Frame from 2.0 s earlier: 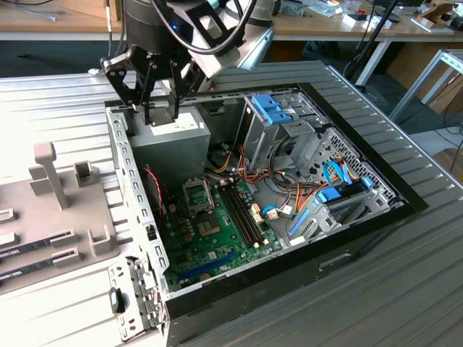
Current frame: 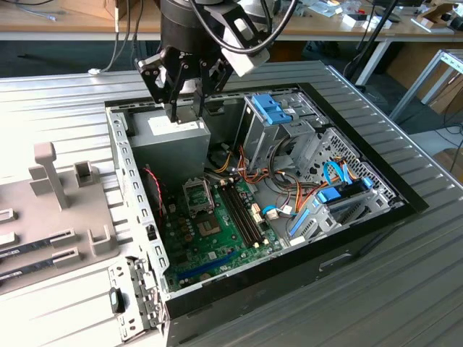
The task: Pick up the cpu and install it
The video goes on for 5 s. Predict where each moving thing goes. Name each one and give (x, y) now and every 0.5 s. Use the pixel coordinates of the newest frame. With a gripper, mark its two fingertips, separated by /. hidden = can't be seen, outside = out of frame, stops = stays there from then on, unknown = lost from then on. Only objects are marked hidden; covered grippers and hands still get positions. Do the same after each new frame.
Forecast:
square silver CPU chip: (186, 114) (190, 114) (193, 114) (196, 113) (199, 113) (202, 113) (205, 113) (207, 113) (208, 113) stops
gripper: (196, 113)/(173, 117) (199, 112)/(176, 117) (202, 112)/(180, 117) (205, 112)/(183, 117) (208, 112)/(186, 116) (211, 112)/(189, 116) (213, 112)/(192, 116) (216, 112)/(195, 116) (218, 112)/(197, 116) stops

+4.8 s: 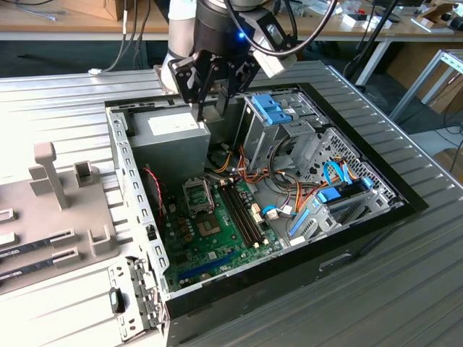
square silver CPU chip: (211, 114) (212, 114) (213, 115) (214, 115) (216, 116) (218, 116) (221, 116) (224, 116) (228, 117) (232, 117) (235, 120)
gripper: (220, 112)/(199, 117) (221, 113)/(200, 117) (222, 113)/(201, 118) (222, 114)/(202, 118) (223, 114)/(203, 119) (226, 115)/(206, 119) (229, 115)/(209, 119) (232, 115)/(212, 119) (235, 115)/(216, 120) (239, 115)/(220, 120) (242, 116)/(223, 120)

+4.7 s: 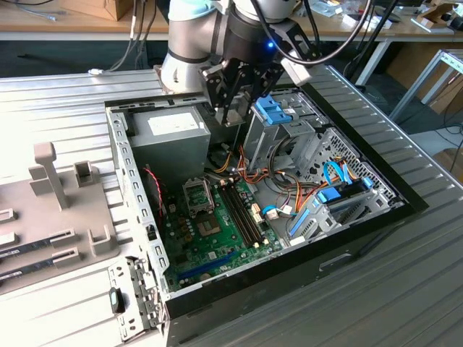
square silver CPU chip: (234, 118) (236, 121) (238, 125) (240, 129) (242, 132) (244, 136) (245, 141) (245, 145) (244, 150) (243, 155) (243, 161)
gripper: (241, 116)/(222, 120) (243, 117)/(224, 122) (246, 123)/(227, 128) (249, 128)/(229, 132) (250, 131)/(231, 136) (252, 135)/(232, 140) (252, 139)/(233, 144) (252, 143)/(232, 148) (251, 148)/(232, 153) (251, 153)/(231, 159) (250, 158)/(231, 164)

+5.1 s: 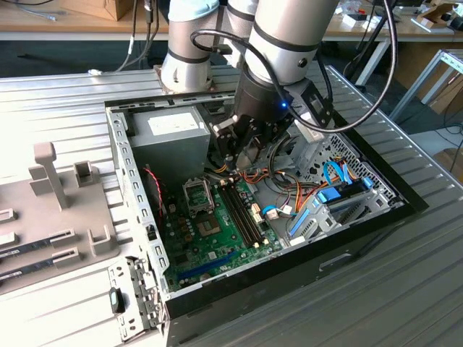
square silver CPU chip: (243, 162) (241, 166) (240, 171) (238, 175) (237, 179) (236, 184) (236, 187) (236, 191) (236, 194) stops
gripper: (250, 159)/(231, 165) (249, 163)/(230, 169) (246, 168)/(227, 174) (245, 173)/(226, 179) (244, 176)/(224, 183) (243, 181)/(224, 188) (243, 184)/(224, 191) (243, 188)/(224, 194) (243, 191)/(223, 198) stops

